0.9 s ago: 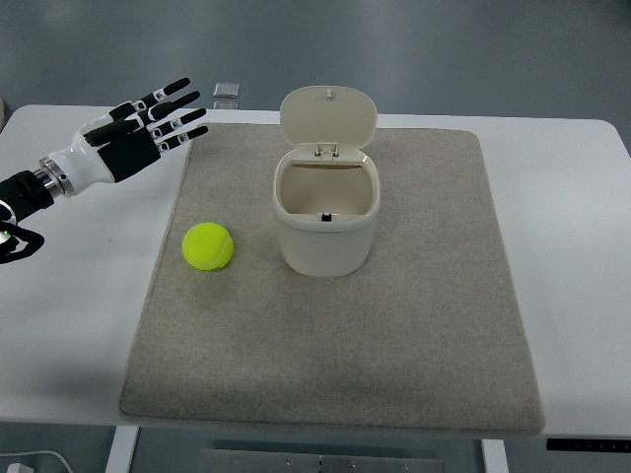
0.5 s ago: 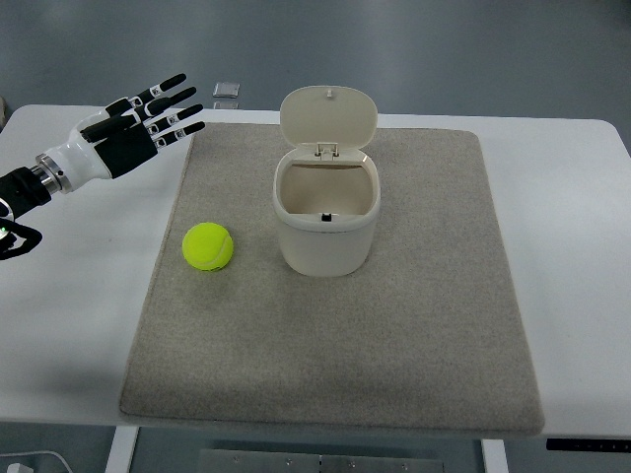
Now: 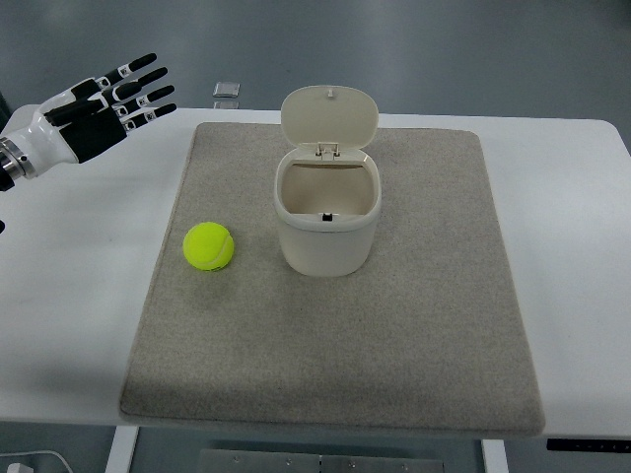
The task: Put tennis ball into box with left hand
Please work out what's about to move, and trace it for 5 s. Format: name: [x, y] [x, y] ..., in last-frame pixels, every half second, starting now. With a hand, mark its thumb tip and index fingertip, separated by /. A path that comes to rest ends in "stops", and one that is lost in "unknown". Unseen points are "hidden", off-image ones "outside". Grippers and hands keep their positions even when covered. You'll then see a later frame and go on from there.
yellow tennis ball: [208, 246] [208, 246] [208, 246] [208, 246] [208, 246] [208, 247] [205, 244] [213, 218] [239, 170] [284, 173] [313, 180]
left robot hand: [140, 87]/[155, 56] [156, 143]/[172, 86] [156, 199]/[192, 135] [157, 255]/[211, 184] [179, 273]/[236, 208] [194, 280]/[246, 229] [196, 270]/[236, 237] [204, 245]/[245, 211] [228, 197]/[277, 162] [267, 196]/[323, 171] [291, 197]/[349, 175]

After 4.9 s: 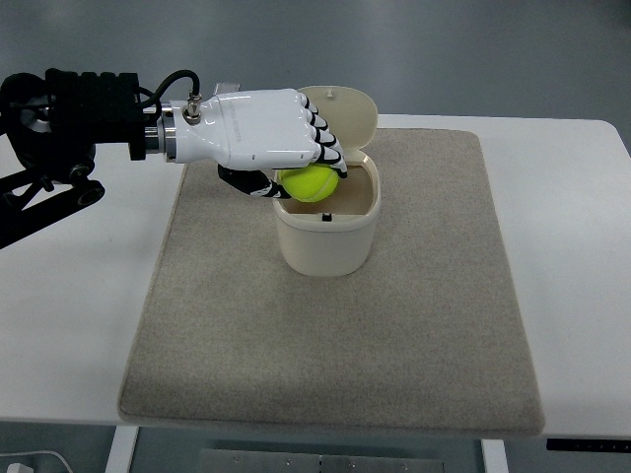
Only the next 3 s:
yellow tennis ball: [309, 176] [332, 193] [346, 205] stops
left robot hand: [290, 196]/[345, 176] [295, 199]/[368, 169] [279, 200]/[361, 153] [236, 183]/[296, 102] [196, 141]/[211, 43] [168, 99]/[160, 39] [153, 83]/[152, 51]

